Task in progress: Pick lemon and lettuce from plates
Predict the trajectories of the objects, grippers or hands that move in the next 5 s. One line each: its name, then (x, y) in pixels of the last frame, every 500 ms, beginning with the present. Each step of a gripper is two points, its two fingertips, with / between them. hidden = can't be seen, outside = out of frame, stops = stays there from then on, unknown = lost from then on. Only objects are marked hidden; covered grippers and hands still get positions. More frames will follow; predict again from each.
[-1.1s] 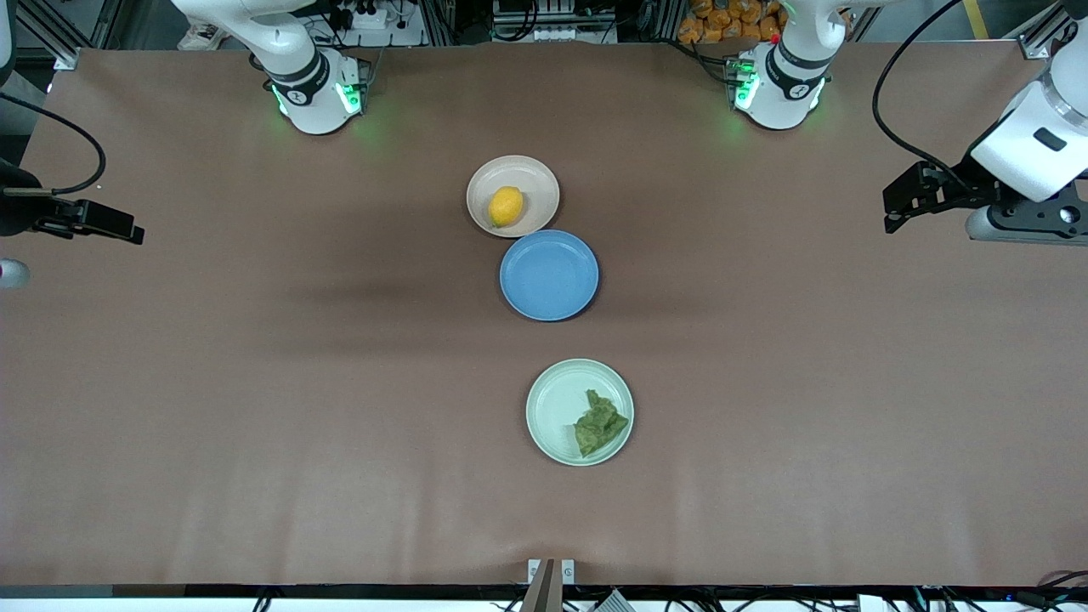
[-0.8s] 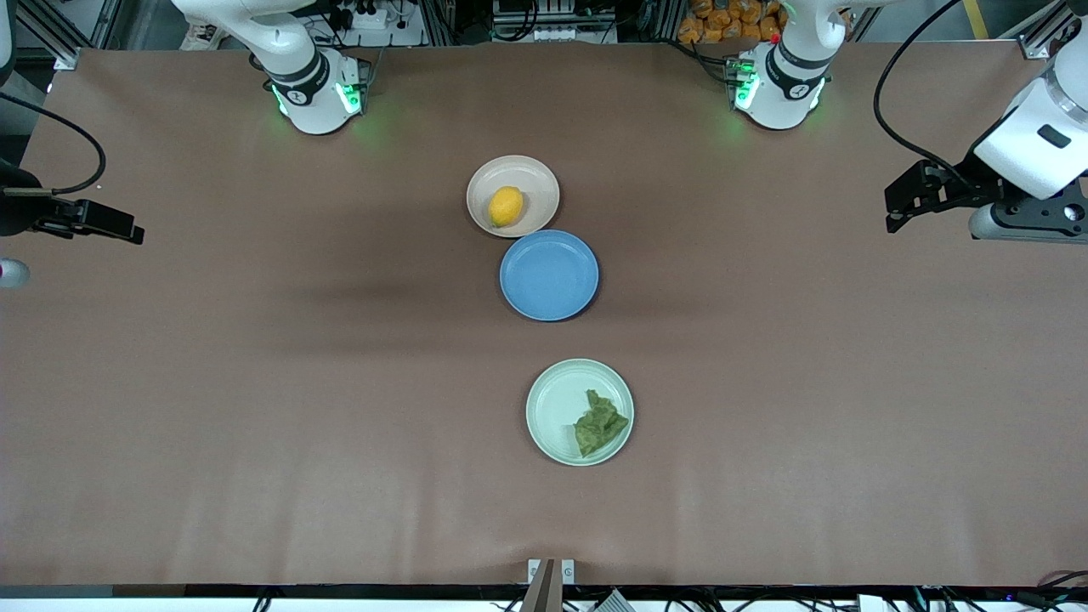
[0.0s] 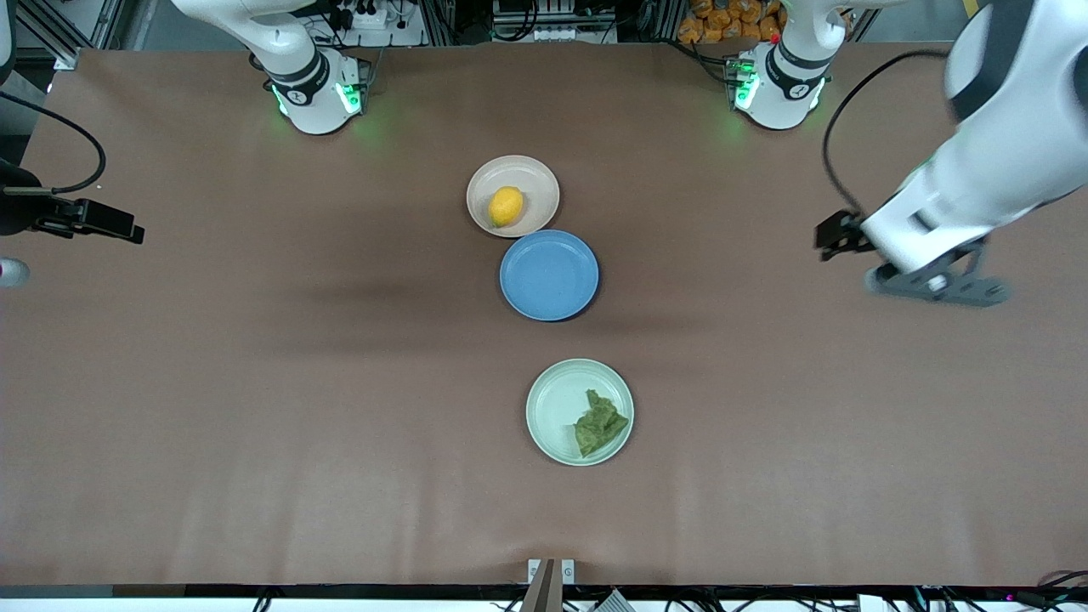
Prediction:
yellow lemon: (505, 206) (505, 206) (505, 206) (505, 206) hidden hidden hidden hidden hidden (470, 244) (375, 298)
green lettuce leaf: (598, 423) (598, 423) (598, 423) (598, 423) (598, 423) (598, 423) (598, 423) (598, 423) (598, 426) (593, 435) (587, 442)
robot's left gripper: (828, 256)/(897, 265) (721, 312)/(777, 316) (650, 359)/(701, 352) (592, 388)/(638, 378) (569, 405)/(611, 399) (570, 410)/(611, 404) (574, 419)/(613, 410) (574, 422)/(612, 411) (575, 423)/(613, 411) (590, 426)/(604, 420) (594, 426)/(595, 426)
robot's right gripper: (76, 232)/(140, 236) (101, 233)/(163, 235) (244, 248)/(298, 244) (373, 234)/(423, 233) (446, 219)/(492, 222) (481, 215)/(523, 218) (488, 206)/(529, 209) (495, 207)/(528, 210) (490, 208)/(521, 211) (463, 231)/(498, 234) (360, 292)/(399, 294)

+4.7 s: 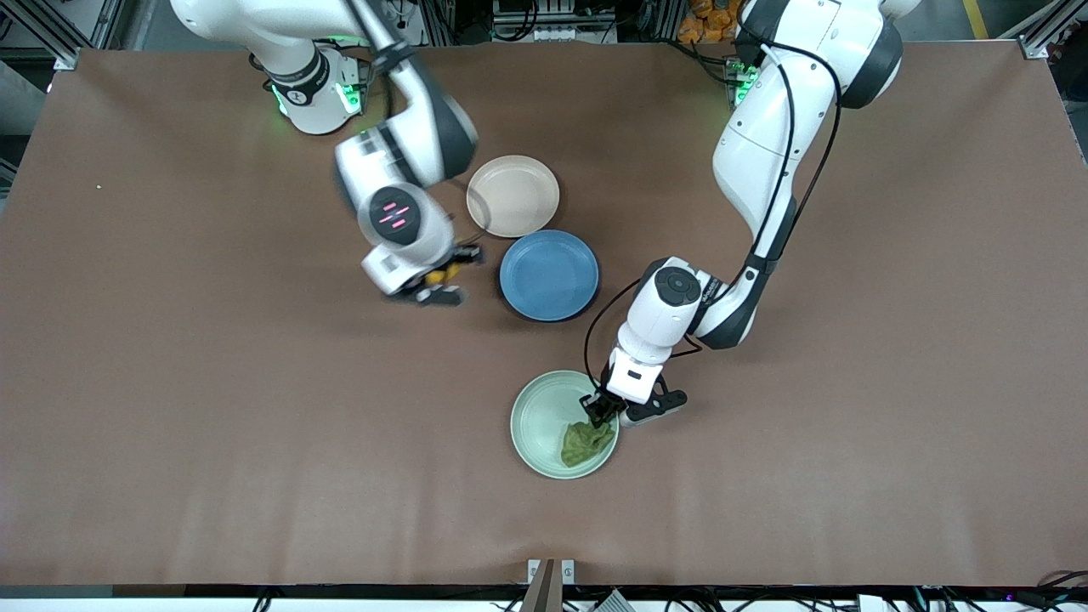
yellow lemon: (439, 270) (319, 323) (235, 350) (241, 358) stops
green lettuce leaf: (587, 440) (587, 443) (604, 425) (638, 405) (676, 392) (715, 379) (754, 366) (762, 364) (752, 381) stops
robot's left gripper: (594, 425)/(598, 424) (593, 427)/(594, 426) (606, 406)/(607, 405) (641, 385)/(643, 384) (689, 384)/(690, 384) (738, 373)/(740, 373) (771, 355)/(787, 358) (770, 350)/(820, 357) (798, 341)/(853, 348) (852, 331)/(912, 333) (869, 273)/(936, 277)
robot's right gripper: (423, 259)/(460, 262) (305, 314)/(344, 314) (220, 347)/(258, 346) (233, 355)/(268, 355) (212, 356)/(256, 357) (209, 357)/(254, 359) (187, 364)/(236, 365) (149, 339)/(202, 340) (100, 282)/(159, 280) (80, 240)/(142, 235) (88, 231)/(149, 225)

